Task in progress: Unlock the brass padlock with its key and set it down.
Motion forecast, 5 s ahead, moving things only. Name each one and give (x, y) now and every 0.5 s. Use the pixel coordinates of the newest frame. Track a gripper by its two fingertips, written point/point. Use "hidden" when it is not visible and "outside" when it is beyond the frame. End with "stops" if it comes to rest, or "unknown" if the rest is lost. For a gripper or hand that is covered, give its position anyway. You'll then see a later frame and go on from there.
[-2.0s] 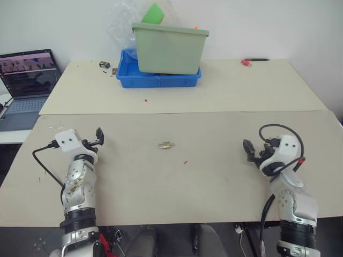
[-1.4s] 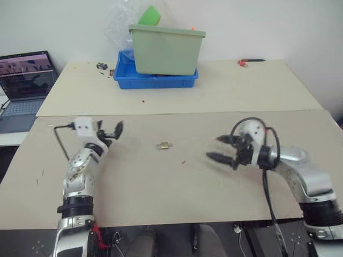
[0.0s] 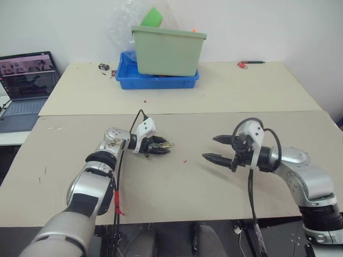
right gripper: (202, 155)/(213, 139) (203, 150)/(215, 135) (200, 134)/(214, 126) (181, 145)/(195, 134) (173, 150)/(184, 138) (170, 154)/(180, 142) (171, 152)/(178, 144) (172, 147)/(174, 145) (172, 147)/(174, 145) (175, 143)/(182, 138) (173, 150)/(180, 145)

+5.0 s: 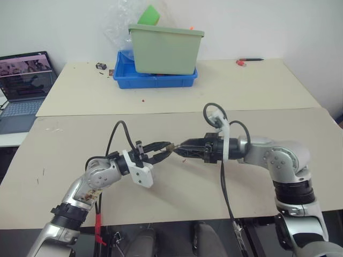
brass padlock: (169, 148) (168, 148) (166, 147) (165, 149) (167, 149) (167, 149) (167, 149) (167, 148) (166, 143) (176, 143) (179, 154)
left gripper: (172, 151)/(171, 143) (171, 152)/(170, 143) (168, 150)/(167, 142) (168, 153)/(167, 144) (169, 153)/(168, 144) (169, 154)/(169, 144) (169, 154)/(169, 144) (168, 153)/(167, 143) (175, 162)/(170, 138) (165, 164)/(159, 150) (169, 157)/(167, 153)
right gripper: (173, 150)/(180, 145) (176, 147)/(177, 146) (172, 146)/(174, 145) (171, 147)/(173, 146) (172, 144)/(176, 144) (166, 151)/(174, 147) (164, 151)/(170, 147) (163, 150)/(168, 147) (163, 146)/(168, 143) (174, 146)/(178, 143) (177, 156)/(181, 154)

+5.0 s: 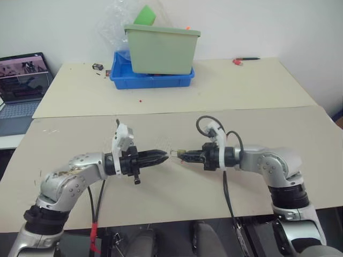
brass padlock: (179, 154) (176, 155) (174, 157) (173, 157) (173, 156) (174, 147) (175, 145) (174, 147) (174, 149) (178, 151) (183, 154)
right gripper: (177, 156)/(181, 154) (175, 158)/(178, 155) (172, 160)/(177, 157) (172, 161)/(176, 157) (172, 159)/(177, 156) (173, 150)/(177, 147) (173, 149)/(177, 146) (173, 152)/(177, 148) (173, 154)/(177, 150) (177, 156)/(181, 152) (182, 159)/(186, 155)

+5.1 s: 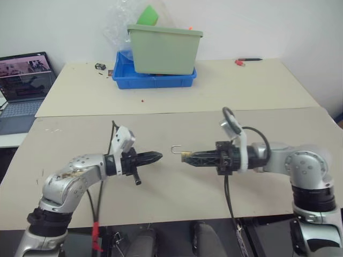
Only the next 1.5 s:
brass padlock: (184, 154) (185, 159) (182, 166) (184, 169)
left gripper: (163, 156)/(162, 154) (162, 159)/(162, 158) (167, 160)/(166, 159) (168, 163)/(167, 162)
right gripper: (183, 160)/(186, 156) (184, 163)/(187, 161) (181, 167)/(184, 168) (188, 167)/(190, 169)

